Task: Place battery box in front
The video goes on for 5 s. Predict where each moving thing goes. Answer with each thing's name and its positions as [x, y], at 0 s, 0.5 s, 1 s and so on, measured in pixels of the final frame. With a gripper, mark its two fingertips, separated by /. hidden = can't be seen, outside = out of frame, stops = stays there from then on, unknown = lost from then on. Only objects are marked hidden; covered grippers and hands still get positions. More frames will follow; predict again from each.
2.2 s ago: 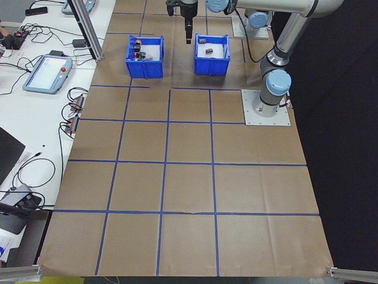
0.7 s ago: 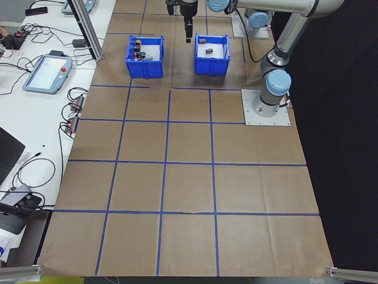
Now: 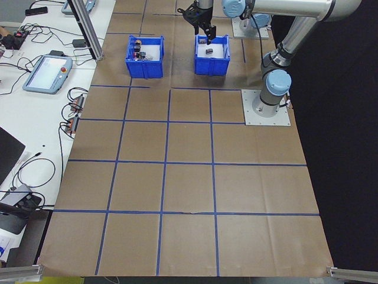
blue bin with push buttons: [145, 57] [145, 57] [145, 57] [145, 57] [145, 57] [145, 57] [145, 57] [145, 57] [142, 41] [139, 25] [137, 10]
blue bin with batteries: [212, 55] [212, 55] [212, 55] [212, 55] [212, 55] [212, 55] [212, 55] [212, 55] [205, 56] [198, 57] [190, 57]
left gripper: outside outside outside [153, 21]/[169, 24] [155, 37]/[172, 38] [156, 45]/[171, 45] [156, 48]/[167, 49] [157, 52]/[163, 52] outside outside outside
right gripper: [209, 44]/[197, 35] [219, 45]/[206, 38] [229, 46]/[215, 42] [238, 47]/[224, 45] [237, 50]/[223, 49] [235, 52]/[223, 51] [232, 53]/[225, 53] [229, 54]/[226, 54] [223, 54]/[219, 54] [217, 54]/[213, 54] [209, 54]/[205, 54]

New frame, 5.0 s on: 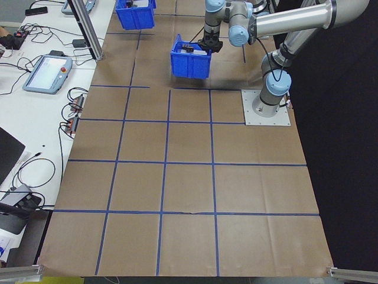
blue bin with push buttons: [136, 10] [148, 6] [159, 2] [169, 2] [174, 3] [176, 3] [180, 5] [185, 11] [189, 18] [194, 25] [196, 36]
blue bin with batteries: [191, 57] [174, 53] [156, 48] [144, 47] [141, 49] [143, 52] stops
left gripper: outside outside outside outside outside outside outside outside outside [209, 22]/[213, 22] [210, 30]/[213, 30]
right gripper: [211, 54]/[207, 54] [192, 51]/[188, 51] [172, 47]/[169, 47] [162, 48]/[158, 48] [160, 52]/[156, 52] [161, 54]/[158, 54] [163, 52]/[154, 48] [168, 47]/[159, 41] [177, 44]/[172, 37] [186, 41]/[185, 34] [189, 41]/[190, 33]

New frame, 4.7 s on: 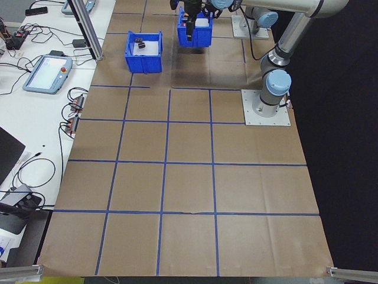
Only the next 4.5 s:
blue bin with push buttons: [195, 28] [197, 40] [198, 47] stops
left gripper: [209, 22]/[213, 22] [210, 34]/[214, 34] [211, 41]/[215, 41] [210, 42]/[215, 42] outside outside outside outside outside outside

